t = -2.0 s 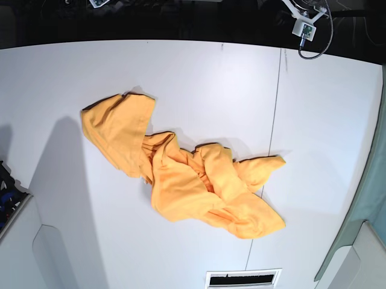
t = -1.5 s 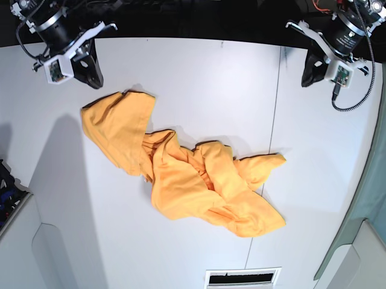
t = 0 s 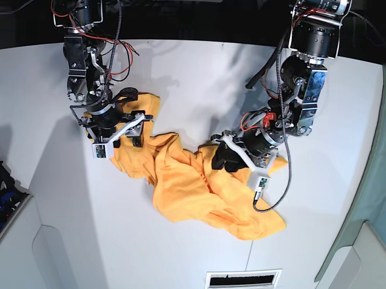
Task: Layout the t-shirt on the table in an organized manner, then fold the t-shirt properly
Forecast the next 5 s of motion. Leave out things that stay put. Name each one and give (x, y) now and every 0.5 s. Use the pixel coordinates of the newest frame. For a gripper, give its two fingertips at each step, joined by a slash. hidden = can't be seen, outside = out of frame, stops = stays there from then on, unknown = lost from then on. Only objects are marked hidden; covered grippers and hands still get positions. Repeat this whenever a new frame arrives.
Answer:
orange t-shirt: (186, 171) (190, 169) (198, 177) (216, 175) (224, 169) (224, 170) (225, 170) (225, 170) (226, 169) (210, 176) (196, 156)
robot's left gripper: (228, 176)/(214, 174) (222, 171)/(221, 171) (267, 201)/(266, 201) (305, 191)/(304, 191) (312, 179)/(300, 176) (289, 195)/(277, 190) (197, 165)/(181, 150) (209, 174)/(192, 161) (210, 161)/(208, 159) (215, 209)/(214, 208) (190, 172)/(182, 165)
robot's right gripper: (137, 153)/(117, 154) (130, 153)/(124, 153) (99, 179)/(97, 179) (27, 170)/(14, 163) (114, 165)/(95, 162) (98, 157)/(81, 151) (96, 157)/(80, 149) (122, 157)/(107, 151) (131, 149)/(130, 149) (75, 172)/(74, 172) (62, 104)/(62, 104)

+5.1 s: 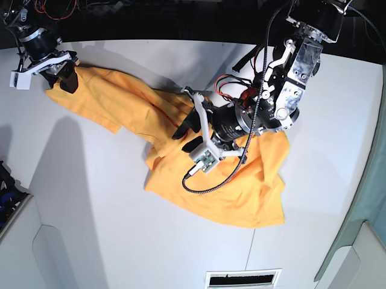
orange t-shirt: (193, 151) (193, 151) (193, 151) (188, 149) (159, 138) (138, 135) (138, 135) (138, 135) (138, 131) (143, 128) (147, 126)
robot's left gripper: (187, 159)/(176, 147) (210, 165)/(197, 155) (216, 151)/(203, 143) (251, 177)/(250, 177) (235, 147)/(234, 146) (258, 144)/(246, 140) (196, 184)/(176, 170) (163, 174)/(150, 164) (224, 202)/(223, 201) (265, 136)/(258, 133) (281, 136)/(266, 131)
robot's right gripper: (69, 102)/(59, 100) (78, 141)/(65, 137) (163, 157)/(148, 159) (139, 170)/(139, 170) (68, 177)/(68, 177) (30, 159)/(20, 152) (92, 169)/(80, 164) (103, 164)/(89, 161) (70, 145)/(57, 141) (56, 145)/(44, 141) (22, 124)/(12, 117)

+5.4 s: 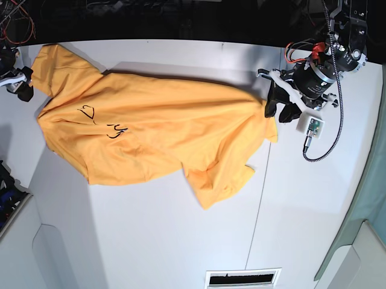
orange t-shirt: (150, 123) (150, 123) (152, 123) (163, 134) (165, 136) (165, 136) (151, 125) (140, 118) (140, 118) (142, 118) (153, 118)
robot's left gripper: (281, 129)/(265, 125) (268, 136)/(251, 131) (237, 131)/(236, 130) (278, 147)/(277, 146) (296, 170)/(286, 166) (240, 186)/(230, 180) (263, 180)/(253, 176) (264, 169)/(254, 164) (279, 150)/(263, 143) (260, 140)/(244, 134) (291, 137)/(290, 136)
robot's right gripper: (25, 113)/(15, 106) (46, 152)/(36, 145) (65, 155)/(64, 155) (51, 187)/(38, 184) (47, 130)/(30, 124) (60, 118)/(50, 114) (47, 90)/(47, 90) (33, 81)/(22, 76) (20, 114)/(9, 106) (44, 140)/(32, 134) (48, 137)/(47, 137)

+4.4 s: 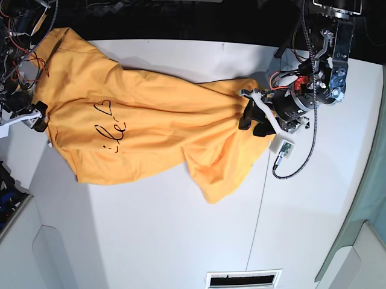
orange t-shirt: (140, 118) (151, 117) (163, 119) (164, 118) (164, 118) (163, 117) (165, 117) (176, 139) (188, 154) (198, 148) (197, 143)
robot's left gripper: (256, 141)/(240, 135) (278, 137)/(277, 137) (299, 133)/(298, 133) (324, 137)/(312, 134) (302, 102)/(287, 100) (308, 134)/(307, 134) (347, 162)/(346, 162) (371, 223)/(370, 223) (326, 193)/(324, 193) (336, 164)/(325, 162) (328, 133)/(316, 130)
robot's right gripper: (38, 140)/(27, 132) (54, 136)/(54, 136) (39, 139)/(33, 137) (33, 109)/(24, 104) (63, 99)/(50, 93) (62, 95)/(62, 94) (12, 94)/(12, 94) outside (62, 207)/(49, 203) (57, 164)/(42, 155) (76, 154)/(61, 146)

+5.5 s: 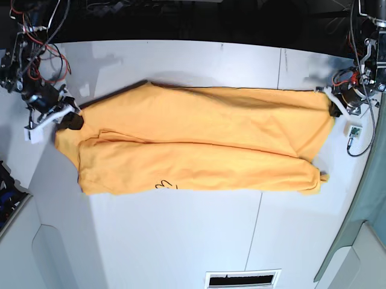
orange t-shirt: (194, 138) (195, 143) (195, 145) (191, 144) (191, 143) (189, 139) (184, 141) (160, 121) (160, 122) (159, 121) (158, 119)
robot's left gripper: (328, 115)/(327, 114) (338, 145)/(337, 145) (323, 128)/(322, 128) (324, 128)/(323, 128) (323, 128)/(322, 127) (332, 138)/(331, 137) (337, 153)/(336, 152) (327, 130)/(326, 129) (316, 129)/(315, 128) stops
robot's right gripper: (72, 137)/(72, 137) (33, 171)/(32, 170) (83, 164)/(68, 160) (71, 125)/(56, 121) (103, 139)/(89, 136) (67, 136)/(67, 136) (40, 126)/(39, 126) (15, 95)/(15, 95) (41, 113)/(27, 110) (31, 77)/(18, 74) (62, 81)/(50, 78)

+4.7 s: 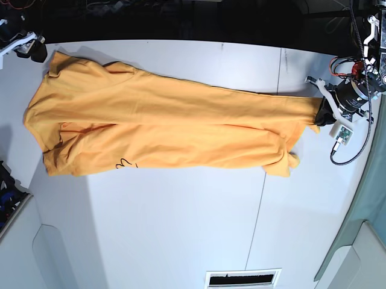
orange t-shirt: (158, 120) (158, 119) (163, 106) (169, 100) (169, 100) (169, 100) (169, 100) (169, 100) (176, 112) (182, 126) (183, 131)
robot's left gripper: (318, 131)/(316, 130) (318, 129)/(317, 129) (315, 123)/(314, 122) (329, 127)/(319, 119) (335, 138)/(325, 132) (335, 147)/(322, 143) (304, 159)/(291, 156) (287, 162)/(282, 161) (289, 180)/(288, 180) (301, 203)/(288, 204) (310, 181)/(298, 180)
robot's right gripper: (39, 72)/(27, 69) (60, 74)/(59, 74) (35, 60)/(29, 59) (28, 114)/(13, 110) (65, 128)/(53, 123) (78, 129)/(65, 124) (76, 128)/(62, 123) (73, 129)/(64, 125) (64, 154)/(64, 154) (54, 250)/(42, 245) (78, 170)/(69, 166)

